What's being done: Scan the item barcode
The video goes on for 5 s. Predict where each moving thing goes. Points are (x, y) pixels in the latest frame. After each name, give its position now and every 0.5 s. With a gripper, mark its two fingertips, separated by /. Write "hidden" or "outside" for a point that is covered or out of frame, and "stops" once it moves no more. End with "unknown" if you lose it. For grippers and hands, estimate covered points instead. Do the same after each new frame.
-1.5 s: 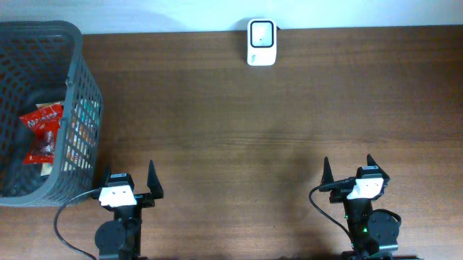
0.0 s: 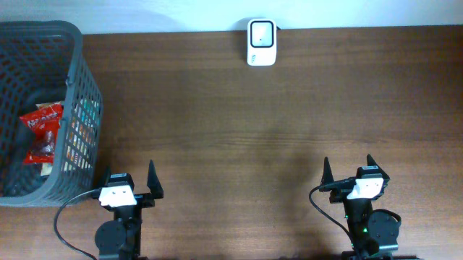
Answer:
robot's left gripper: (110, 168)/(148, 162) (110, 168)/(149, 162) (110, 168)/(149, 162) (110, 167)/(149, 162) (135, 155)/(178, 177) (102, 123)/(157, 144) (67, 91)/(122, 91) outside/(22, 60) outside (8, 123)/(39, 99) (37, 124)/(59, 109)

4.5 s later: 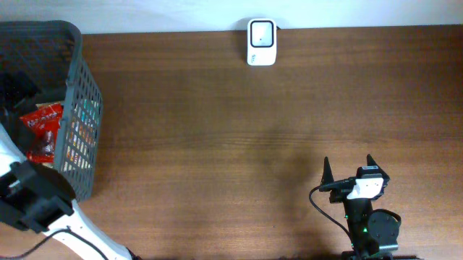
red Hacks candy packet: (43, 134) (43, 134) (43, 134) (43, 134) (43, 134) (43, 134) (40, 123) stops
yellow snack bag: (58, 139) (58, 139) (58, 139) (58, 139) (58, 138) (58, 136) (59, 124) (59, 121) stops
robot's left gripper: (8, 123)/(39, 99) (37, 124)/(59, 109) (41, 130)/(65, 115) (38, 124)/(66, 111) (42, 143)/(73, 130) (49, 137)/(65, 129) (56, 131)/(56, 131) (11, 80)/(11, 80) (19, 109)/(48, 90) (37, 127)/(70, 108) (51, 131)/(73, 118)

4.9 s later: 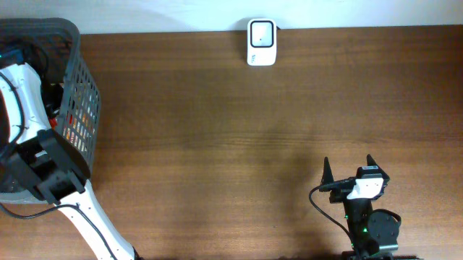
red Hacks candy packet: (42, 124) (42, 122) (42, 120) (41, 115) (41, 78) (78, 60) (164, 57) (212, 90) (229, 109) (227, 118) (232, 130)
robot's left gripper: (50, 130)/(72, 117) (46, 134)/(77, 116) (49, 126)/(71, 114) (59, 123)/(59, 123) (28, 78)/(28, 78) (50, 24)/(50, 24) (174, 35)/(174, 35) (229, 87)/(229, 87) (230, 89)/(230, 89) (228, 95)/(228, 95) (221, 109)/(239, 113)

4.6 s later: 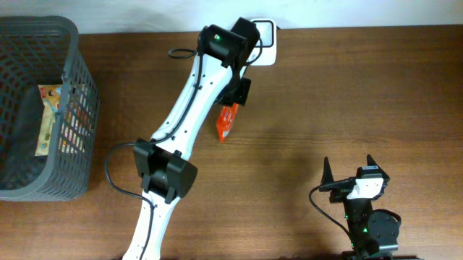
red Hacks candy packet: (226, 120) (233, 132) (237, 139) stops
yellow snack bag: (56, 121) (56, 121) (56, 121) (56, 121) (56, 121) (56, 121) (56, 121) (56, 121) (56, 121) (51, 99) (42, 53)
robot's left gripper: (227, 104)/(227, 104) (220, 109)/(240, 113) (144, 49)/(187, 45) outside/(18, 49) outside/(30, 76) (24, 120)/(55, 99) (36, 130)/(65, 110) (48, 138)/(76, 121) (73, 135)/(77, 132) (55, 110)/(55, 110) (31, 65)/(31, 65)

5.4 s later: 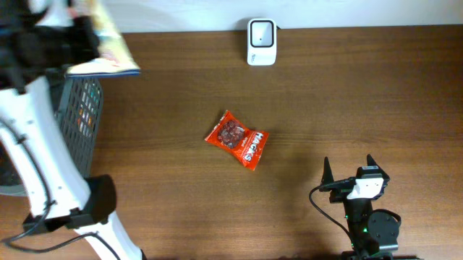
yellow snack bag: (100, 38) (224, 79) (269, 121) (278, 116) stops
small orange pack: (85, 120) (85, 120) (85, 120) (85, 120) (85, 120) (85, 120) (85, 120) (84, 120) (83, 123) (78, 129) (48, 92)
robot's left gripper: (106, 43)/(106, 43) (228, 96)/(228, 96) (250, 123)/(267, 127) (192, 61)/(228, 63) (7, 50)/(61, 32) outside/(22, 83) (36, 126)/(54, 111) (64, 131)/(81, 114) (73, 129)/(91, 111) (82, 123)/(82, 123) (34, 87)/(34, 87)

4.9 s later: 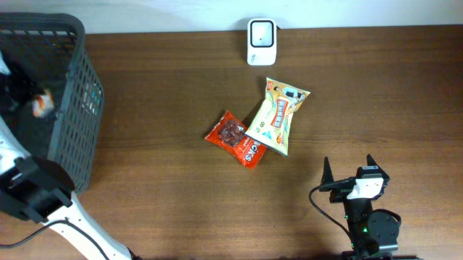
small orange pack: (43, 104) (68, 45) (229, 91) (265, 149) (273, 167) (275, 170) stops
robot's left gripper: (44, 96)/(44, 96) (67, 37)/(67, 37) (236, 85)/(236, 85) (249, 120)/(275, 132) (232, 91)/(267, 107) (91, 63)/(134, 54) outside/(33, 52) (12, 95)/(38, 74) (37, 116)/(60, 96) (55, 125)/(78, 107) (64, 123)/(87, 106)

